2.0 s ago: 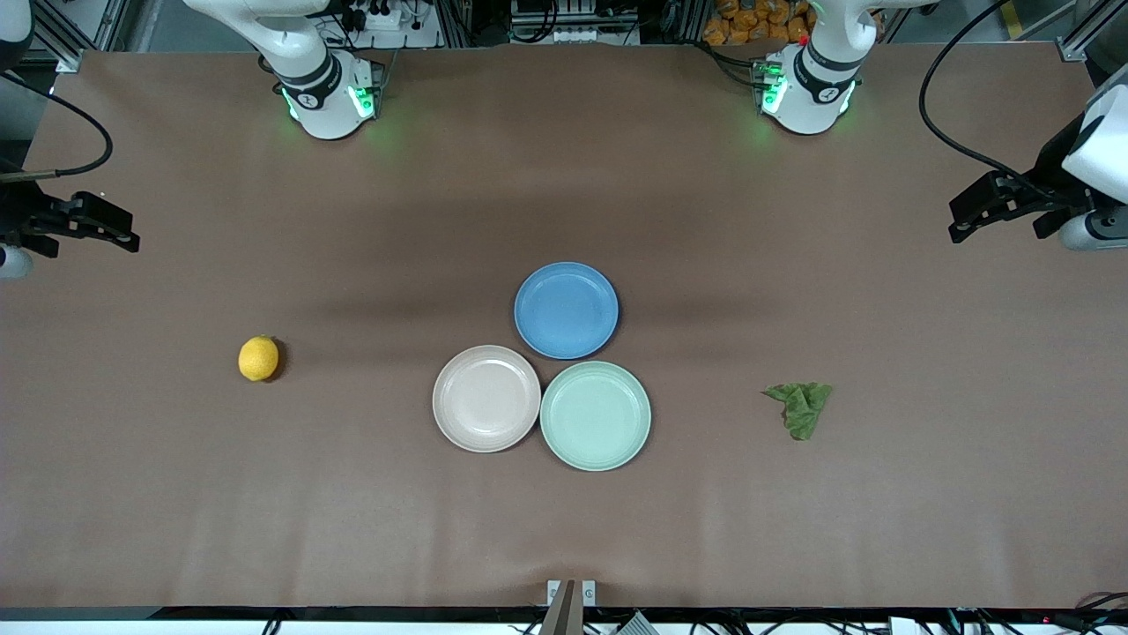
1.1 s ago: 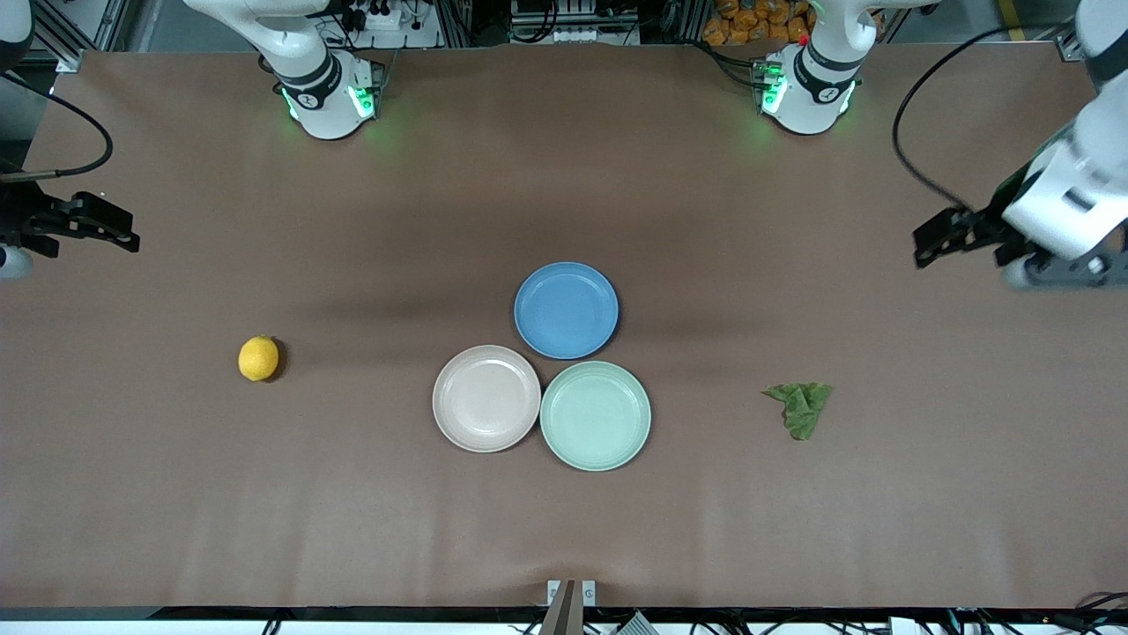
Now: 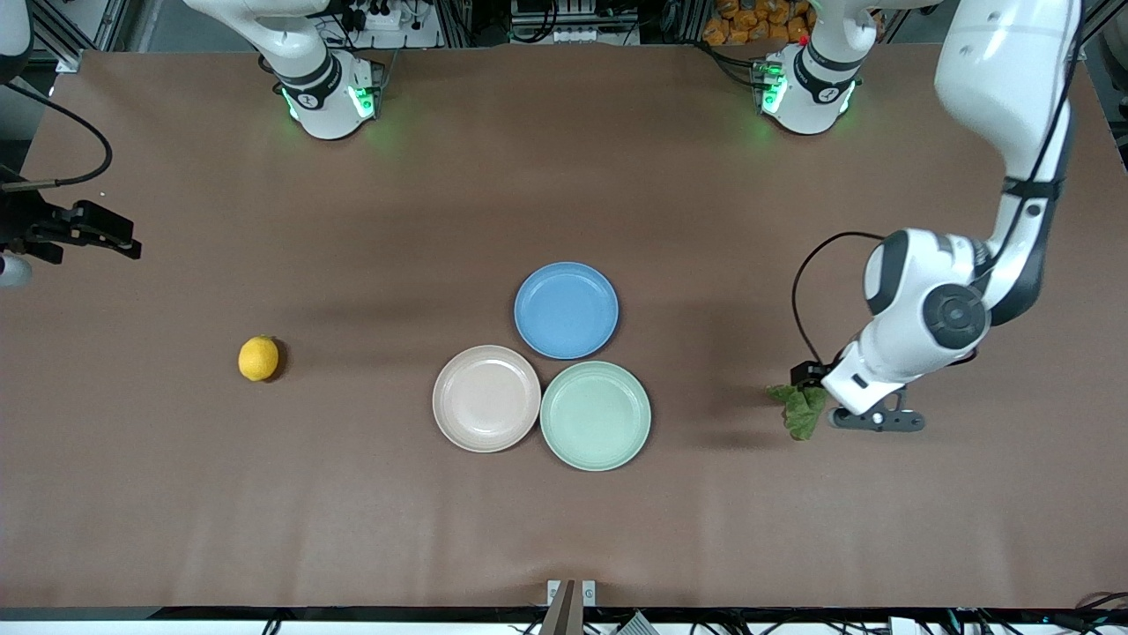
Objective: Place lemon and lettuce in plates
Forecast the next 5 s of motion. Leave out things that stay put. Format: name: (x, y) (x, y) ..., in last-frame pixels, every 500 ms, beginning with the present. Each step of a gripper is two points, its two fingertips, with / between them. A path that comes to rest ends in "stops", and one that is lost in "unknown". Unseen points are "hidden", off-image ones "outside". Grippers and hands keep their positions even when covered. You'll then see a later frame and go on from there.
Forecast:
green lettuce leaf: (800, 407) (800, 407) (800, 411) (801, 419) (796, 431) (719, 419) (644, 408) (615, 409) (605, 409) (596, 409) (590, 409)
robot's left gripper: (800, 388)/(852, 390) (781, 399)/(827, 402) (779, 405)/(807, 406) (795, 410)/(797, 410) (796, 422)/(799, 422) (710, 406)/(713, 406) (642, 397)/(644, 397) (612, 400)/(615, 400) (599, 406)/(619, 407) (593, 421)/(644, 425) (660, 421)/(717, 424)
robot's right gripper: (65, 257)/(137, 252) (77, 275)/(145, 272) (121, 302)/(181, 299) (164, 328)/(219, 326) (197, 349)/(247, 346) (218, 359)/(266, 356) (232, 362)/(277, 359) (240, 363)/(283, 360) (249, 363)/(280, 362) (247, 364)/(277, 362) (248, 374)/(280, 372)

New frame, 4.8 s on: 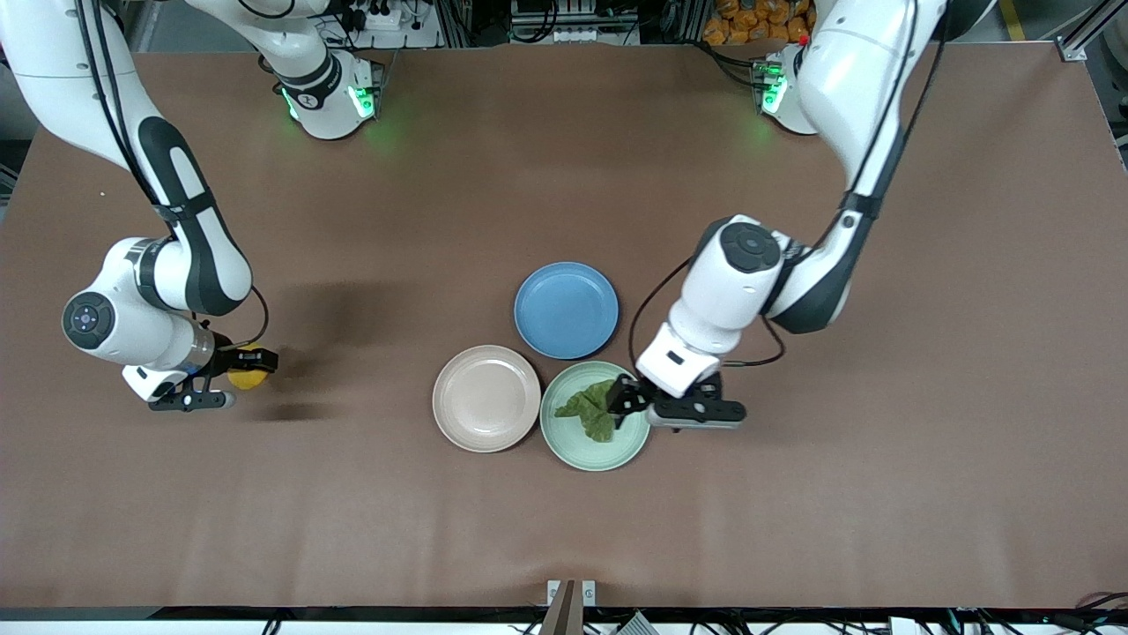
yellow lemon: (248, 367) (299, 372) (348, 376) (392, 377) (434, 377) (471, 379) (481, 388) stops
robot's left gripper: (618, 425)/(671, 428) (755, 390)/(818, 395) (869, 327)/(940, 333) (919, 268)/(994, 270) (918, 256)/(993, 258) (914, 258)/(987, 260) (917, 263)/(989, 264) (922, 263)/(995, 265) (935, 252)/(1011, 253) (938, 245)/(1013, 246) (948, 242)/(1023, 241)
robot's right gripper: (241, 370)/(272, 368) (272, 381)/(304, 378) (333, 384)/(365, 381) (395, 382)/(427, 382) (431, 379)/(461, 382) (461, 377)/(492, 381) (471, 388)/(501, 392) (469, 389)/(507, 394) (462, 392)/(507, 398) (429, 394)/(476, 403) (372, 394)/(422, 399)

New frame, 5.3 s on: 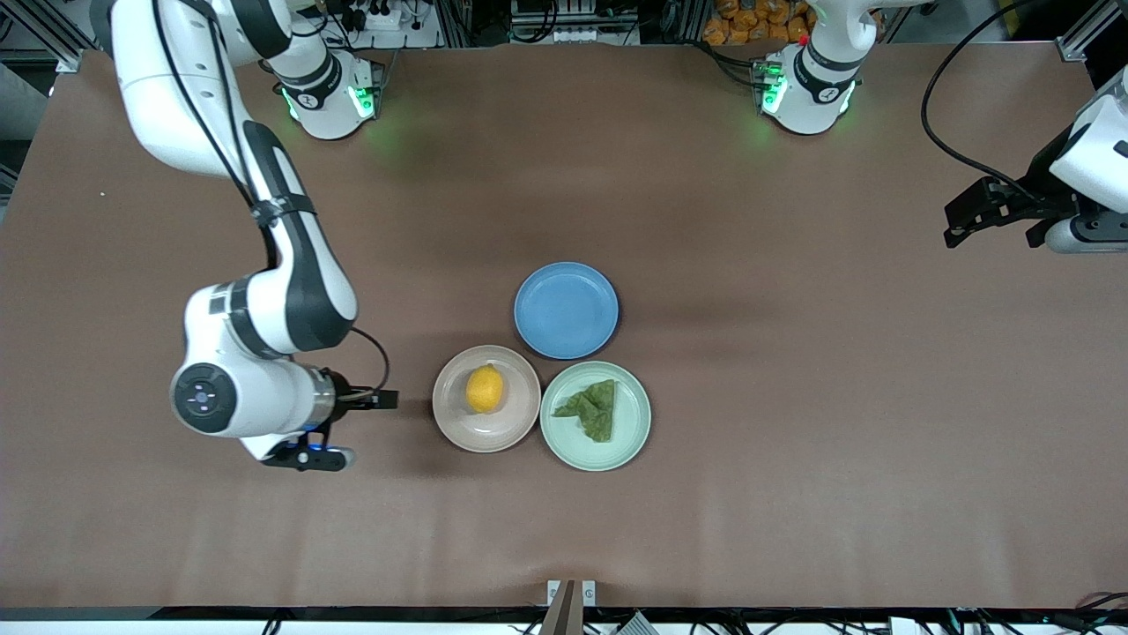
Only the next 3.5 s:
robot's right gripper: (342, 394)/(393, 397) (274, 392)/(329, 390) (183, 363)/(238, 357) (162, 314)/(221, 307) (135, 280)/(197, 275) (83, 247)/(153, 243) (75, 237)/(148, 233) (64, 231)/(138, 228)

